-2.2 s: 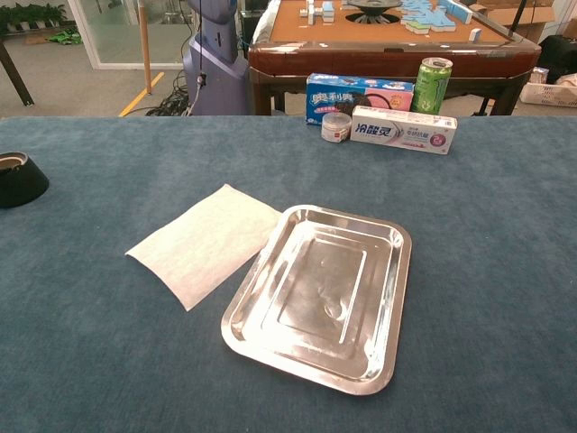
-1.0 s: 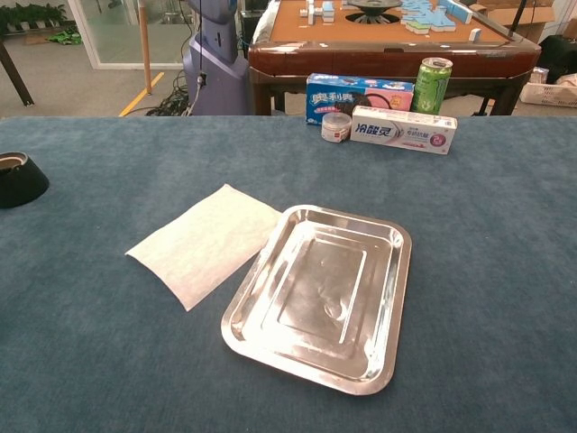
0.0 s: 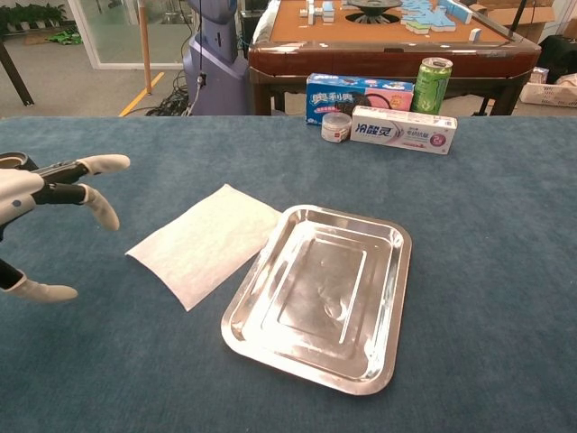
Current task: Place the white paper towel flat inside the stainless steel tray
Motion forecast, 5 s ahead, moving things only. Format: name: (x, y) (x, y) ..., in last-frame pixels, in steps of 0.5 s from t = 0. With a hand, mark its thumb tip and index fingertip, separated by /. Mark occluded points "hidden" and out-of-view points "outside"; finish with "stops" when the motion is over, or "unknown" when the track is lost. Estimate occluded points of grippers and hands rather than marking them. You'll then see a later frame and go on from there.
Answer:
white paper towel: (205, 242) (205, 242) (205, 242) (205, 242) (205, 242) (205, 241) (208, 239) (211, 233) (207, 224) (196, 206) (182, 182)
white five-fingered robot hand: (75, 293)/(115, 227) (131, 299)/(167, 236) (156, 294)/(186, 238) (160, 295)/(186, 244) (160, 291)/(181, 246) (166, 285)/(179, 248) (173, 277)/(179, 252) (174, 264)/(178, 253) (165, 244)/(171, 239) (153, 207)/(159, 204) (149, 166)/(151, 162)

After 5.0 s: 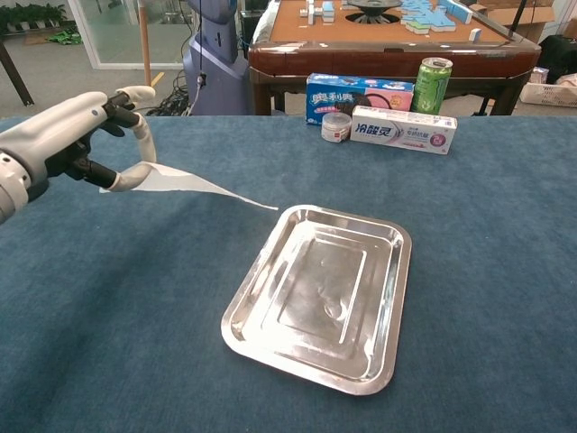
white paper towel: (182, 182) (196, 191) (219, 203) (252, 230) (285, 262) (292, 272) (300, 283) (305, 286) stops
white five-fingered robot hand: (149, 166)/(151, 162) (170, 169)/(172, 165) (192, 175)/(196, 171) (223, 209)/(228, 205) (244, 244)/(249, 240) (244, 264)/(249, 259) (253, 290)/(265, 274) (266, 323)/(302, 255) (248, 322)/(291, 259) (225, 308)/(273, 267) (218, 302)/(266, 266)

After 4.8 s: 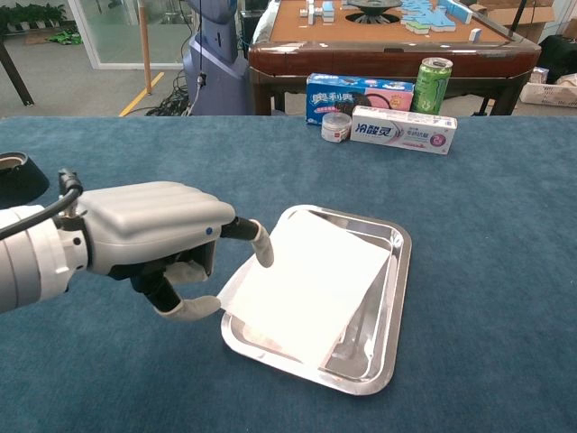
white paper towel: (305, 285) (305, 285) (305, 285) (305, 285) (305, 285) (305, 286) (306, 292) (314, 296) (312, 293) (307, 288) (307, 288)
white five-fingered robot hand: (219, 302)/(268, 265) (216, 302)/(263, 267) (199, 311)/(246, 275) (204, 327)/(255, 291) (215, 337)/(269, 301) (211, 347)/(264, 312) (215, 364)/(269, 328) (230, 374)/(284, 338) (232, 375)/(286, 339) (235, 380)/(290, 342) (232, 357)/(285, 318)

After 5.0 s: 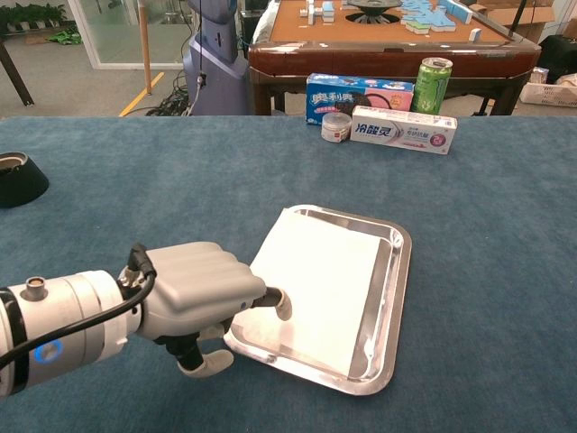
white five-fingered robot hand: (232, 357)/(285, 318) (225, 360)/(276, 323) (232, 371)/(284, 333) (236, 380)/(289, 339) (241, 383)/(298, 340) (241, 378)/(298, 333) (239, 378)/(298, 333) (232, 370)/(293, 326) (197, 331)/(262, 277) (56, 263)/(86, 205) outside

